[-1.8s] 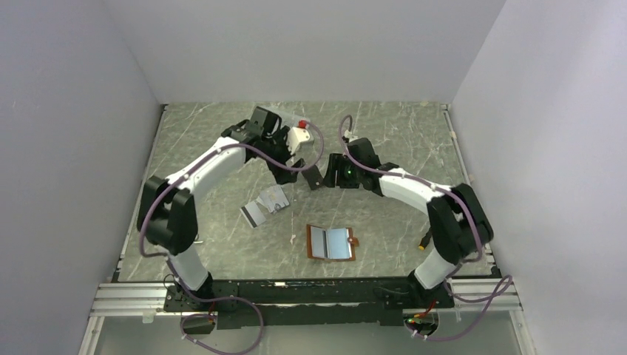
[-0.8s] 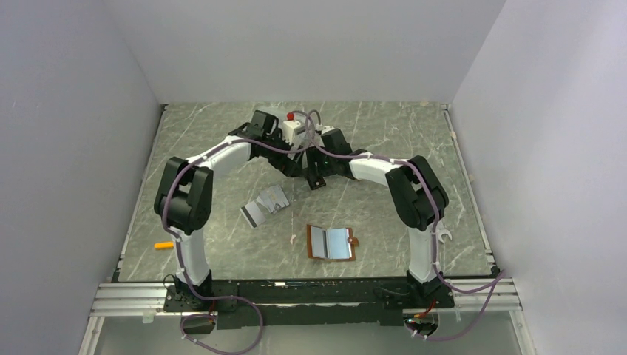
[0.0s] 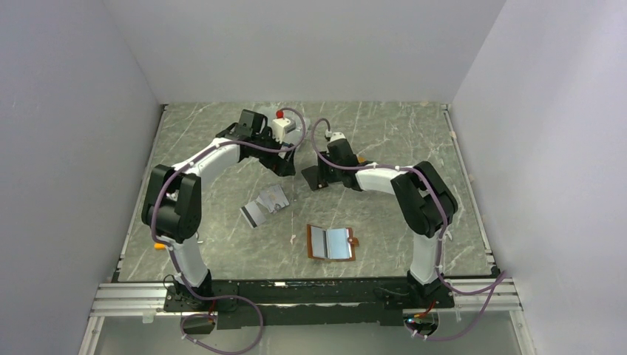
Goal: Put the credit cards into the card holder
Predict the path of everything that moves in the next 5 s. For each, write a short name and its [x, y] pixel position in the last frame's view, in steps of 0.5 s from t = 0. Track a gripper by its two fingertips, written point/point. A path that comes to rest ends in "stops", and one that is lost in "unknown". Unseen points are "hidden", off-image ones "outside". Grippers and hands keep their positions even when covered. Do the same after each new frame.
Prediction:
robot's left gripper: [280, 160]/[295, 173] [279, 161]/[294, 174] [279, 161]/[294, 174] [278, 161]/[293, 174] [278, 160]/[293, 174] [277, 161]/[293, 174] [296, 158]/[309, 173] [301, 159]/[315, 175] [307, 176]/[321, 181] [312, 173]/[325, 176] [316, 174]/[324, 175]
robot's right gripper: [319, 176]/[329, 175] [316, 178]/[331, 177] [311, 183]/[323, 182] [319, 184]/[326, 184] [324, 184]/[330, 184] [327, 184]/[330, 185] stops

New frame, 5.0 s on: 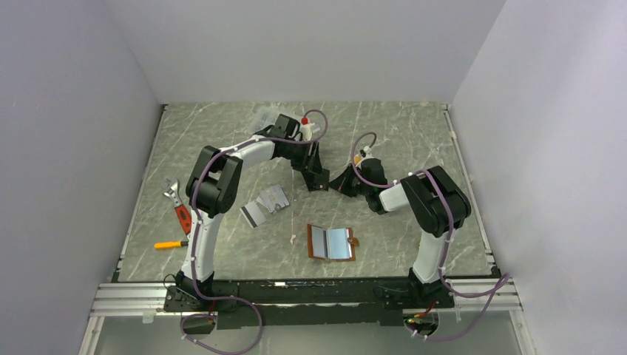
black credit card: [321, 179] [323, 179] [325, 178] [327, 171] [329, 159] [329, 163] [328, 168] [334, 186] [344, 225] [352, 231] [355, 238]
robot's left gripper: [316, 174]/[324, 175] [320, 175]/[323, 175] [323, 176]/[323, 176] [322, 172]/[322, 172] [323, 156]/[323, 156] [323, 161]/[323, 161] [322, 165]/[322, 165] [316, 180]/[319, 180] [299, 204]/[297, 207] [303, 221]/[313, 228] [306, 240]/[314, 244]
robot's right gripper: [329, 186]/[329, 186] [329, 187]/[329, 187] [329, 186]/[329, 186] [342, 178]/[349, 180] [342, 175]/[346, 176] [337, 162]/[340, 162] [329, 164]/[330, 164] [336, 182]/[336, 182] [344, 223]/[344, 223] [357, 227]/[358, 227] [357, 234]/[357, 234]

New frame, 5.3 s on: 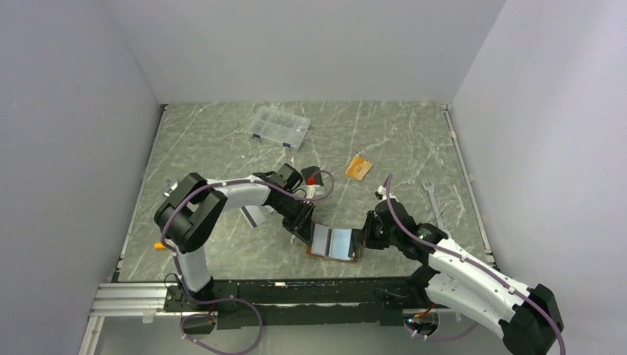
robot's left gripper: [309, 242]/[311, 243] [308, 237]/[310, 238] [306, 237]/[309, 238] [306, 237]/[308, 238] [309, 228]/[312, 230] [309, 229]/[312, 230] stops

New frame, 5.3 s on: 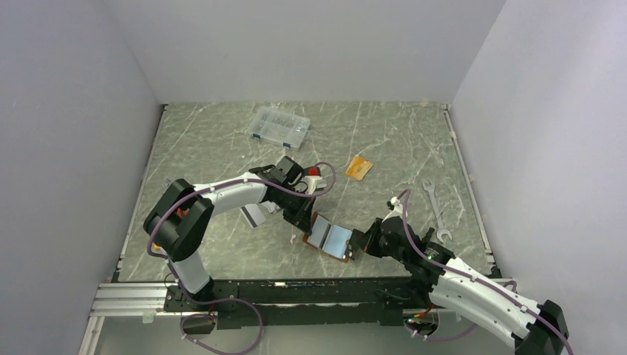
black credit card: [356, 244] [355, 244] [352, 241] [351, 240] [350, 240] [349, 241] [348, 242] [347, 237] [348, 234] [350, 236] [348, 249]
robot's right gripper: [357, 241]/[357, 241] [356, 241]/[356, 241] [353, 238]/[354, 238] [352, 238]/[352, 238] [350, 235]/[350, 235] [351, 241]/[352, 242] [348, 238]/[348, 238] [350, 234]/[350, 234] [349, 230]/[349, 230] [349, 230]/[350, 230] [350, 244]/[350, 244]

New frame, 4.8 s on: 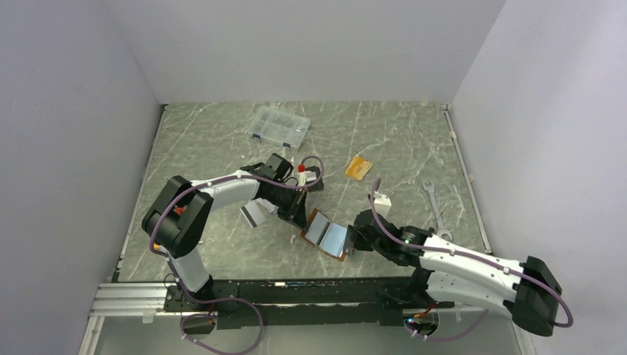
black credit card: [350, 239] [346, 261] [347, 263] [346, 265] [345, 267] [343, 266] [341, 263] [339, 258] [336, 246] [332, 238] [326, 234]
robot's right gripper: [351, 236]/[351, 236] [347, 256]/[347, 256] [348, 261]/[348, 262] [347, 261]/[347, 262] [346, 263]/[346, 263] [345, 262]/[345, 262] [343, 258]/[343, 258] [342, 253]/[342, 253] [336, 241]/[337, 241] [331, 234]/[331, 234] [325, 230]/[325, 230]

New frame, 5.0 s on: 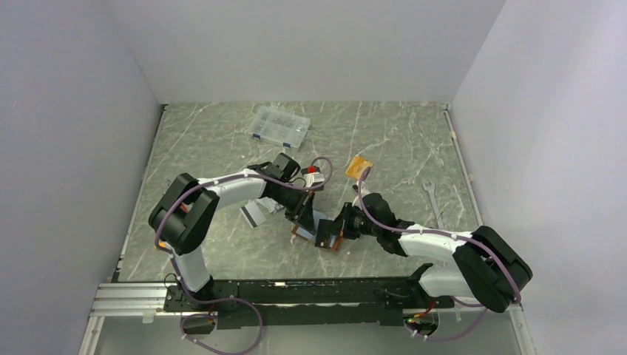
black credit card: [326, 233] [330, 237] [334, 241] [335, 237] [331, 226] [325, 221] [318, 226] [326, 227] [331, 226] [330, 223] [329, 221]
robot's left gripper: [316, 233]/[316, 233] [310, 231]/[310, 231] [313, 231]/[313, 231] [312, 230]/[312, 230] [307, 240]/[307, 240] [313, 230]/[314, 233] [305, 196]/[307, 212] [305, 203]/[305, 215] [306, 197]/[306, 211] [304, 222]/[301, 235] [308, 220]/[303, 232]
robot's right gripper: [325, 230]/[325, 230] [334, 238]/[334, 238] [336, 240]/[336, 240] [339, 233]/[339, 233] [330, 221]/[330, 221] [328, 214]/[329, 214] [318, 227]/[318, 227] [330, 230]/[331, 230] [331, 223]/[331, 223] stops

